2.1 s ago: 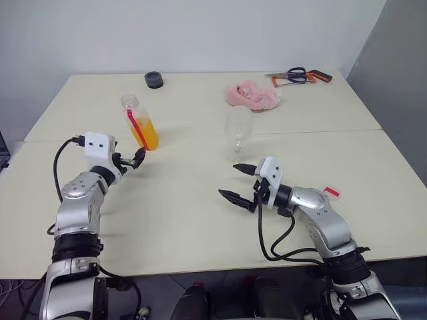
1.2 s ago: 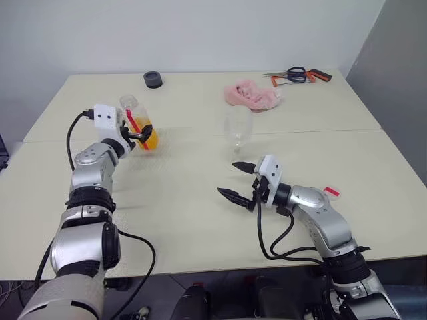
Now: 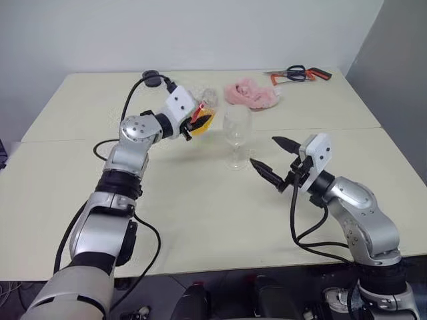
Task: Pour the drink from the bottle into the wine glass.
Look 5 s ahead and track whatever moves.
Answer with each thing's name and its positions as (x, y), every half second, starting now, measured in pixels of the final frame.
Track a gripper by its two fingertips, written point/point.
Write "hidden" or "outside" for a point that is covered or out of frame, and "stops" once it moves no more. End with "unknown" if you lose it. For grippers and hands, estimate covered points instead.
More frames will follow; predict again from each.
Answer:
clear juice bottle with red stripe: (202, 113) (211, 101) (220, 94) (225, 87) (225, 81) (223, 79) (220, 78) stops
left gripper: (193, 106)/(211, 115) (203, 93)/(220, 108) (222, 86)/(224, 104) (230, 77)/(225, 97) (231, 72)/(224, 93) (229, 71)/(221, 92) (227, 70)/(218, 91) (225, 69)/(216, 90) stops
right gripper: (250, 158)/(272, 137) (248, 147)/(272, 127) (245, 144)/(270, 123) (244, 144)/(269, 124) (245, 146)/(269, 125) (245, 146)/(269, 125) (246, 146)/(270, 125) (246, 145)/(270, 125) stops

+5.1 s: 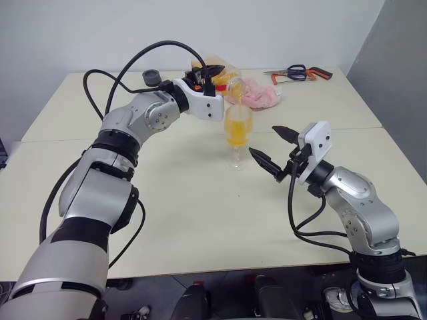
clear juice bottle with red stripe: (218, 75) (217, 75) (216, 74) (216, 74) (217, 73) (219, 70) (219, 70) (220, 71) (200, 79) (173, 99) (153, 125)
left gripper: (225, 67)/(216, 87) (224, 65)/(215, 87) (224, 65)/(215, 86) (224, 65)/(214, 86) (225, 64)/(215, 85) (226, 61)/(216, 83) (226, 62)/(216, 83) (226, 62)/(217, 83) (195, 69)/(206, 82) (160, 92)/(182, 97) (137, 119)/(159, 121)
right gripper: (249, 147)/(272, 127) (249, 148)/(272, 127) (248, 148)/(271, 127) (248, 148)/(271, 127) (248, 148)/(271, 127) (248, 148)/(271, 127) (248, 148)/(270, 127) (247, 148)/(270, 127) (242, 156)/(263, 132) (234, 165)/(252, 139) (226, 171)/(243, 144)

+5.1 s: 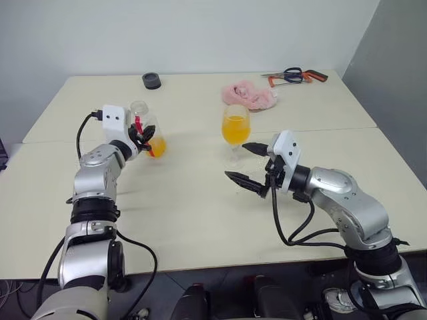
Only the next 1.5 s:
left gripper: (132, 124)/(155, 125) (126, 128)/(153, 129) (120, 131)/(150, 133) (113, 133)/(146, 135)
right gripper: (224, 172)/(242, 145) (233, 169)/(251, 144) (243, 167)/(263, 146) (248, 167)/(270, 149)

